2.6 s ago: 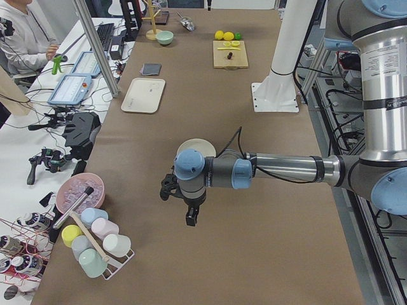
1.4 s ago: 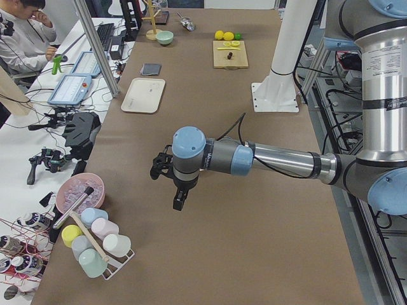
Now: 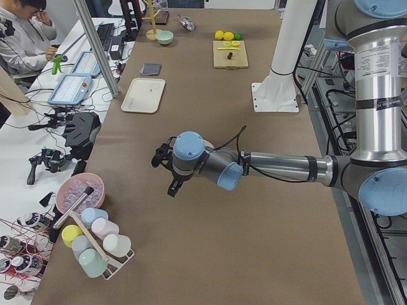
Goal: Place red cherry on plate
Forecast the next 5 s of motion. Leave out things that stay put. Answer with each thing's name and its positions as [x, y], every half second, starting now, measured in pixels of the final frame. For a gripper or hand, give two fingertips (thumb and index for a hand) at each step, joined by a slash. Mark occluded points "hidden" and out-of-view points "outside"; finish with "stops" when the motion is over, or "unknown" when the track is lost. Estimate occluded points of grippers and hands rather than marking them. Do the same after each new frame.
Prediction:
round cream plate: [196, 152] [197, 151] [197, 151] [198, 151] [199, 150] [200, 147] [201, 131] [202, 115] [203, 99] [207, 95] [207, 95]
robot's left gripper: [174, 192]/[185, 173] [186, 186]/[195, 169] [188, 178]/[195, 162] [191, 174]/[195, 164] [192, 171]/[194, 167] [193, 170]/[193, 169] [193, 161]/[193, 160] [196, 136]/[197, 135] [200, 112]/[200, 112] [205, 106]/[205, 105] [202, 103]/[204, 91]
robot's right gripper: [207, 3]/outside [205, 15]/[206, 12] [205, 26]/[207, 22] [205, 27]/[207, 22] [206, 27]/[207, 23] [205, 27]/[207, 22] [205, 27]/[207, 22] [205, 27]/[207, 22] [205, 27]/[207, 22] [205, 27]/[207, 23] [208, 32]/[210, 28]

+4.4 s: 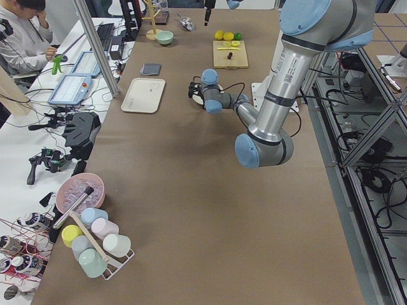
robot's left gripper: [205, 106]/[205, 105] [204, 104]/[205, 95] [191, 104]/[195, 91] [169, 132]/[177, 118] [159, 154]/[171, 139] [161, 159]/[172, 143] stops
robot's right gripper: [205, 27]/[207, 23] [207, 30]/[209, 26] [213, 41]/[215, 36] [224, 51]/[226, 45] [229, 56]/[230, 50] [229, 58]/[231, 52] [229, 60]/[231, 53] [229, 60]/[230, 54] [228, 60]/[229, 55] stops

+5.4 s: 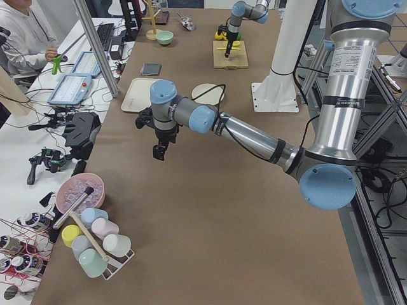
dark red cherry pair: [227, 55] [220, 66] [213, 76] [206, 87] stops
robot's left gripper: [162, 159]/[173, 144] [162, 160]/[173, 144] [162, 160]/[173, 144] [163, 162]/[173, 146] [167, 177]/[176, 160] [167, 201]/[175, 180] [181, 224]/[186, 201] stops
robot's right gripper: [226, 58]/[227, 55] [223, 68]/[224, 64] [215, 83]/[217, 79] [207, 89]/[212, 84] [206, 82]/[212, 74] [201, 61]/[206, 53] [193, 33]/[195, 25] [198, 11]/[197, 3] [209, 9]/[209, 3] stops

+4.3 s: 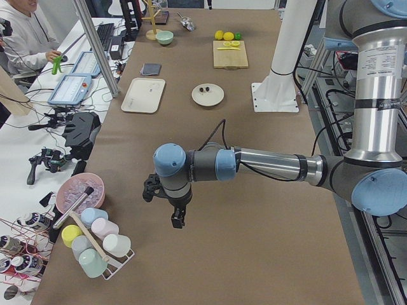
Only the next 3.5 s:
hand on the right: [57, 51]/[62, 53] [56, 50]/[61, 53] [56, 50]/[61, 52] [56, 50]/[61, 53] [58, 55]/[62, 58] [59, 60]/[63, 64] stops

